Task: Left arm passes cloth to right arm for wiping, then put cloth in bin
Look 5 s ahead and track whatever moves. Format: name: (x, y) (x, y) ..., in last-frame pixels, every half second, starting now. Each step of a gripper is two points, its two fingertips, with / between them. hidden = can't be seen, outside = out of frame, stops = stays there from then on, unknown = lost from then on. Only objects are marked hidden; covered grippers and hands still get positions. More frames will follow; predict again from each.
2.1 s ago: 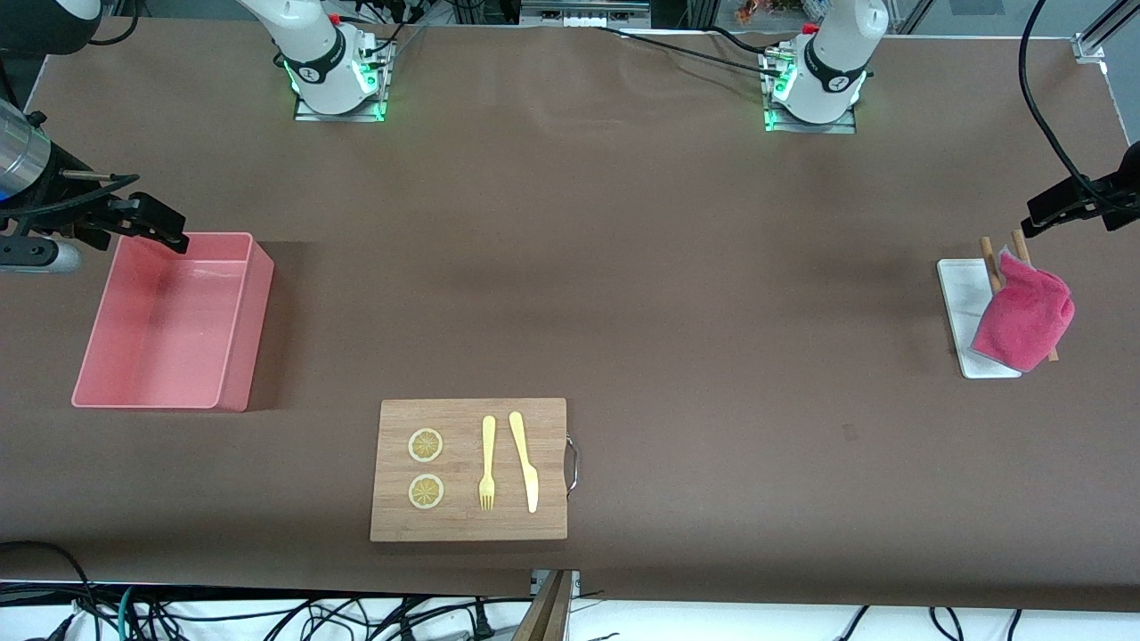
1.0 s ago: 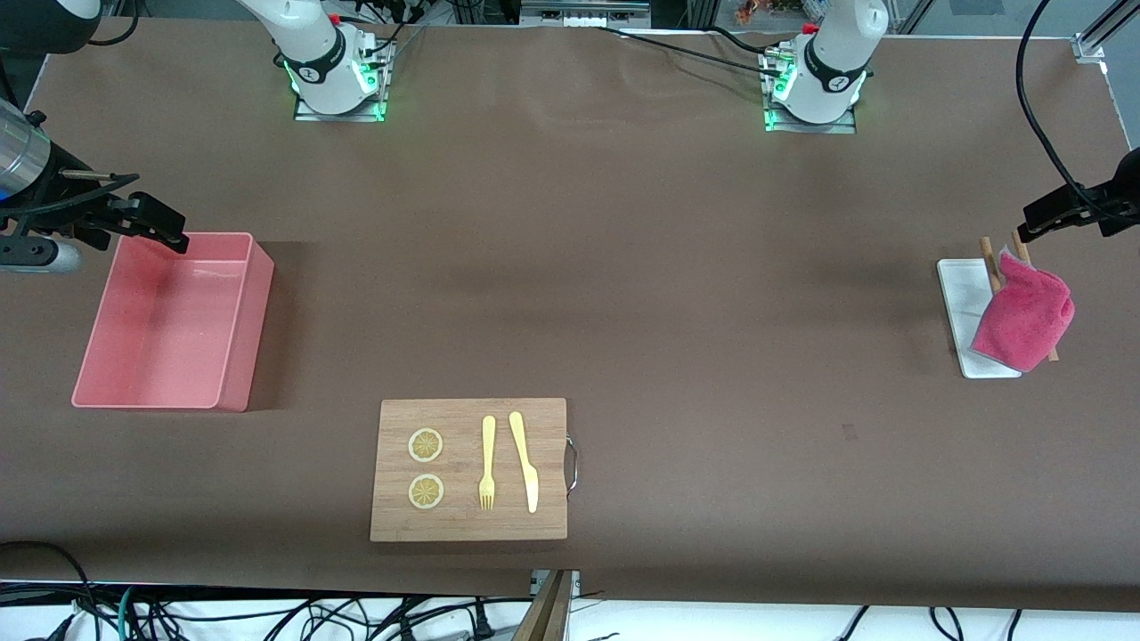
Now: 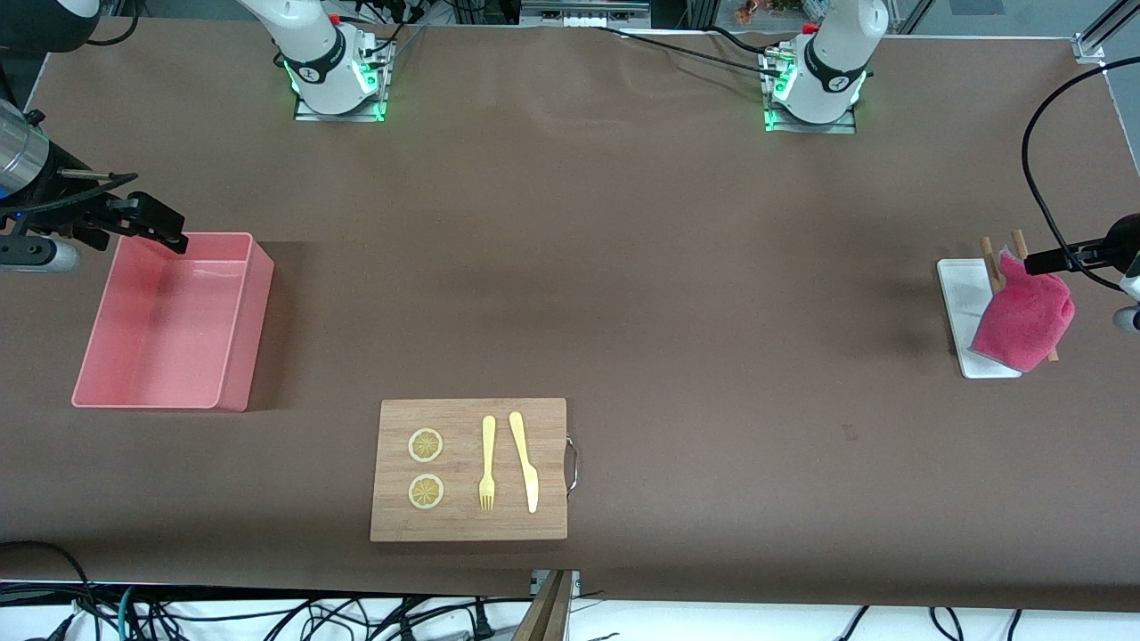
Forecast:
pink cloth: (1022, 315) (1022, 315) (1022, 315) (1020, 316) (1024, 321) (1032, 328) (924, 334) (732, 320) (585, 323) (525, 335) (518, 338)
robot's left gripper: (1026, 268)/(1094, 256) (1030, 272)/(1096, 262) (1035, 279)/(1094, 276) (1020, 290)/(1064, 291) (1040, 297)/(1044, 297) (1042, 304)/(1045, 305) (948, 310)/(951, 310) (728, 290)/(730, 290) (569, 296)/(571, 295) (498, 310)/(499, 308) (502, 315)/(504, 314)
robot's right gripper: (109, 244)/(182, 247) (109, 245)/(182, 248) (109, 245)/(181, 248) (109, 245)/(181, 248) (109, 245)/(181, 248) (133, 257)/(203, 259) (176, 271)/(242, 270) (295, 278)/(352, 292) (394, 279)/(438, 307) (449, 269)/(488, 304) (455, 263)/(492, 298)

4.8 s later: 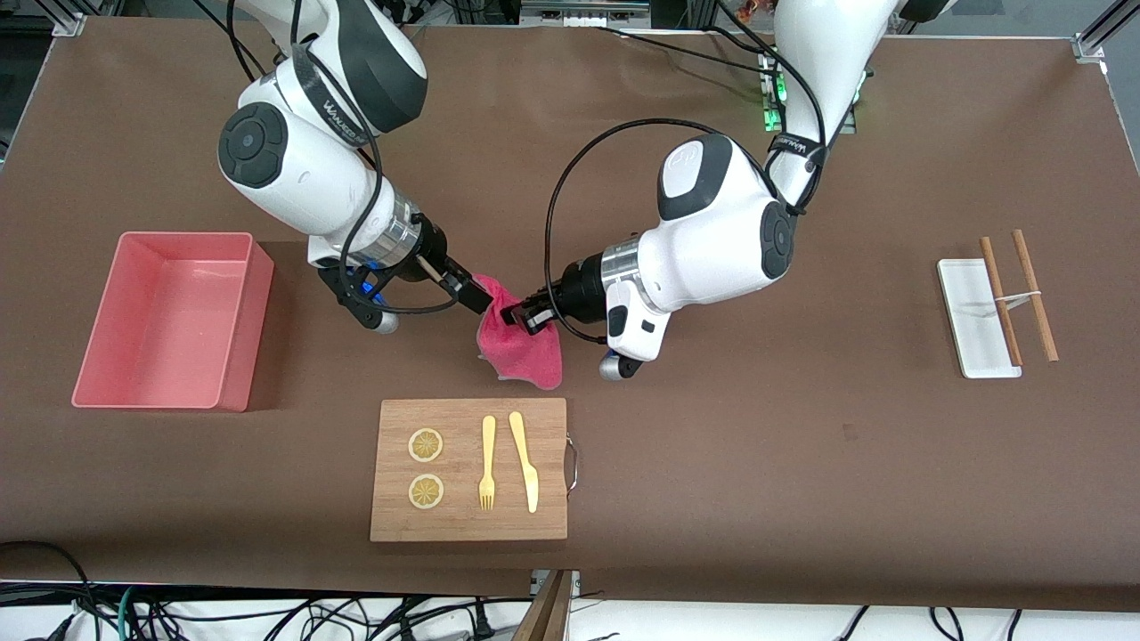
pink cloth: (518, 340) (518, 337) (520, 333) (521, 336) (501, 318) (495, 301) (513, 294) (525, 287) (492, 301) (445, 316) (401, 328)
robot's left gripper: (502, 315)/(503, 313) (502, 315)/(504, 314) (503, 316)/(505, 315) (505, 318)/(507, 317) (524, 351)/(545, 328) (552, 375)/(581, 339) (704, 369)/(738, 339) (828, 290)/(876, 276) (855, 237)/(917, 228) (892, 254)/(963, 251) (925, 250)/(999, 249)
robot's right gripper: (451, 268)/(489, 304) (468, 264)/(490, 284) (481, 272)/(481, 273) (476, 276)/(476, 276) (476, 275)/(476, 275) (481, 270)/(481, 270) (508, 253)/(508, 253) (521, 261)/(521, 261) (432, 314)/(432, 314) (331, 322)/(331, 322) (278, 321)/(278, 321)

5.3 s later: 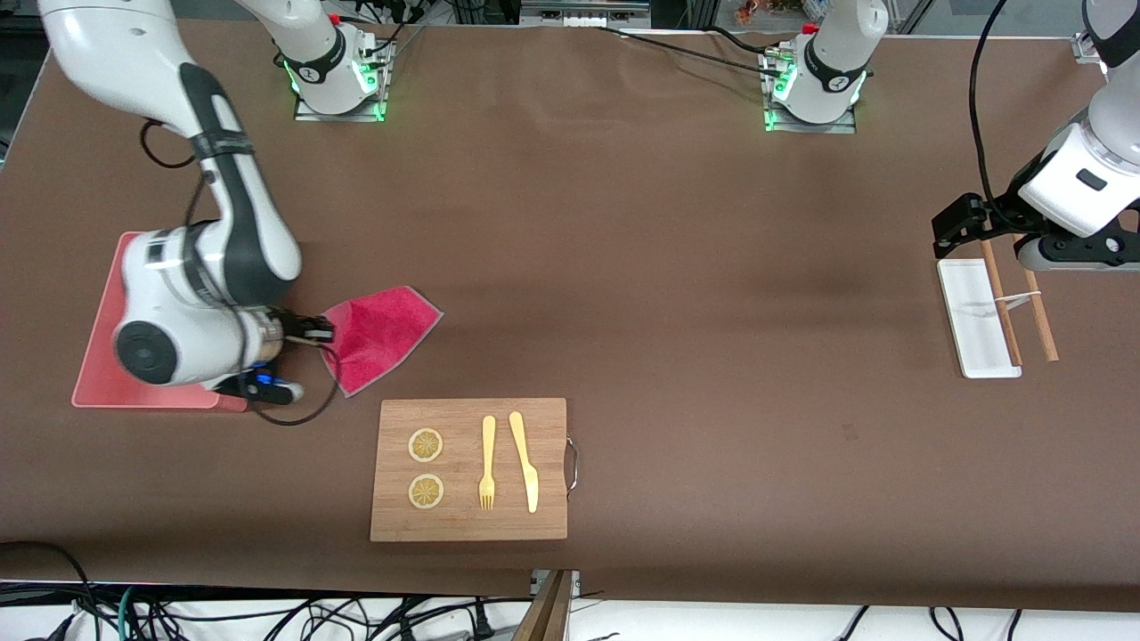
pink cloth: (376, 335) (417, 340) (459, 346) (485, 348) (454, 334) (381, 345) (309, 321) (220, 255) (116, 252) (142, 279) (167, 306)
robot's left gripper: (936, 253)/(1010, 254) (928, 247)/(1002, 249) (939, 240)/(1014, 243) (949, 220)/(1023, 224) (960, 219)/(1033, 223) (961, 224)/(1032, 228) (981, 228)/(1056, 231) stops
robot's right gripper: (320, 322)/(320, 322) (431, 322)/(431, 322) (524, 308)/(524, 308) (504, 320)/(504, 320) (401, 337)/(401, 337) (313, 337)/(313, 337) (253, 288)/(253, 288) (142, 210)/(142, 210) (10, 192)/(10, 192) (57, 260)/(57, 260) (108, 291)/(108, 291)

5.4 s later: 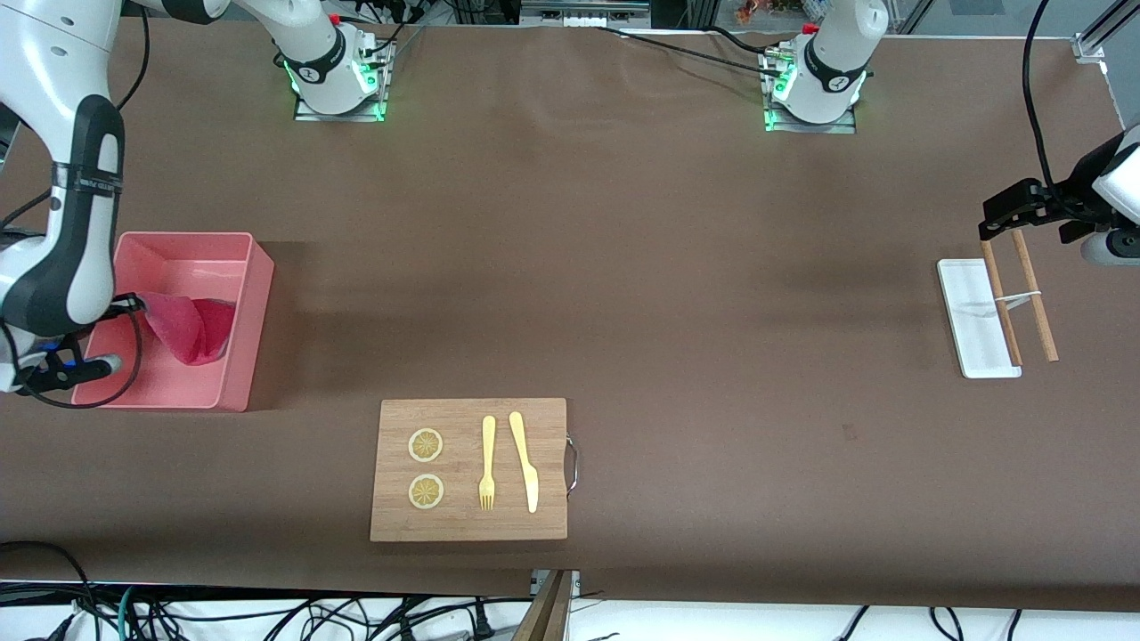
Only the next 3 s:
robot's right gripper: (134, 303)/(134, 303) (171, 317)/(171, 317) (158, 327)/(175, 324) (115, 301)/(174, 295) (150, 242)/(214, 237) (122, 202)/(192, 195) (120, 184)/(189, 189)

